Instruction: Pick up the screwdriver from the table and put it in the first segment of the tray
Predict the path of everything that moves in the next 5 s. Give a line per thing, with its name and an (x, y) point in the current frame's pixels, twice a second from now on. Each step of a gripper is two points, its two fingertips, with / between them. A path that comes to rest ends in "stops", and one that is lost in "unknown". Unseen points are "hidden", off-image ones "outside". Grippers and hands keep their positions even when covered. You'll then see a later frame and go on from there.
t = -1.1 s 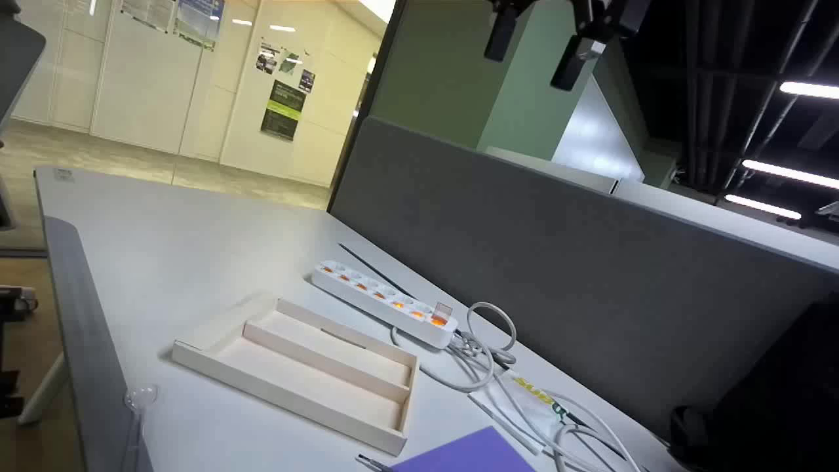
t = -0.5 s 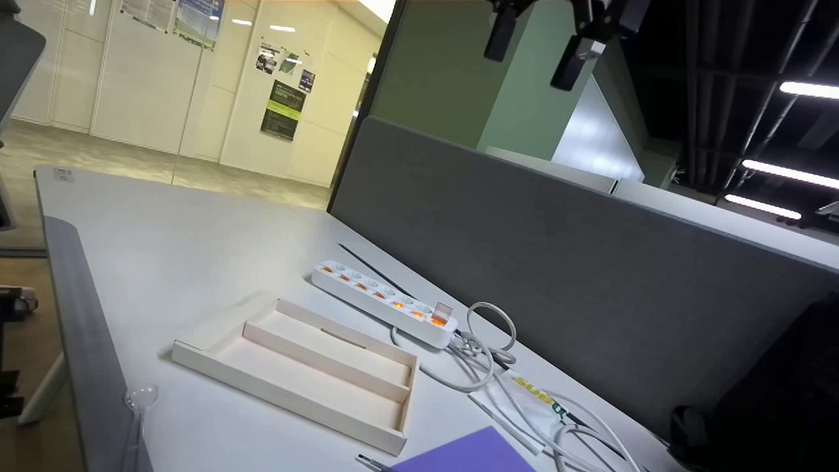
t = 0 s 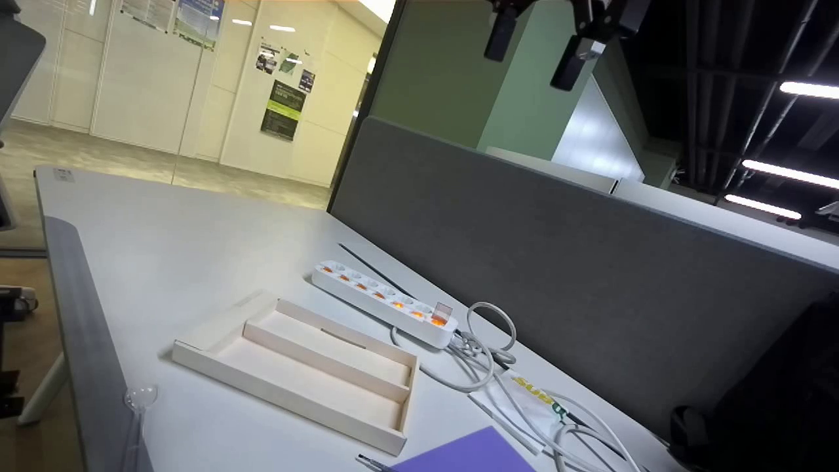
gripper: (562, 86)/(498, 60) (567, 112)/(504, 86) (570, 197)/(517, 161) (574, 282)/(528, 238) (572, 310)/(528, 264) (540, 380)/(505, 325) (513, 428)/(493, 366) (492, 465)/(482, 397) outside/(469, 436) outside/(469, 448) outside

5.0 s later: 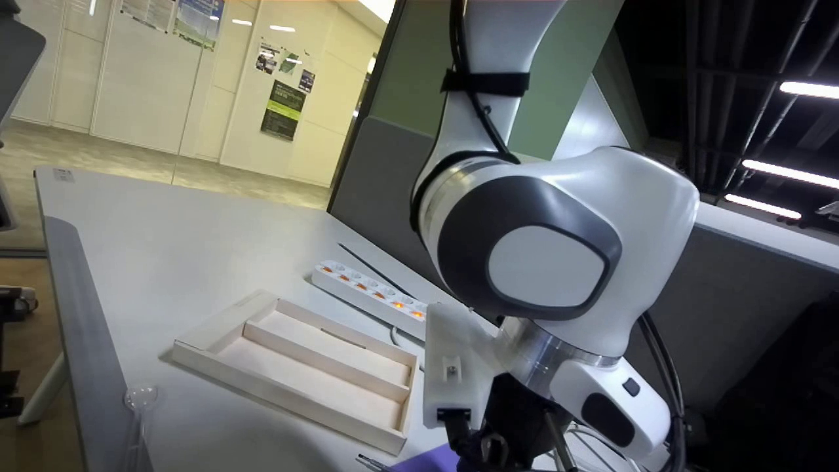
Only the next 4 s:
small metal screwdriver: (396, 471) (396, 471) hidden hidden hidden hidden (363, 379) (373, 389) (380, 396)
gripper: outside outside outside outside/(402, 461) (393, 413)/(388, 399) (391, 381)/(387, 369) (392, 398)/(391, 385) (405, 411)/(403, 396) (409, 422)/(403, 378)

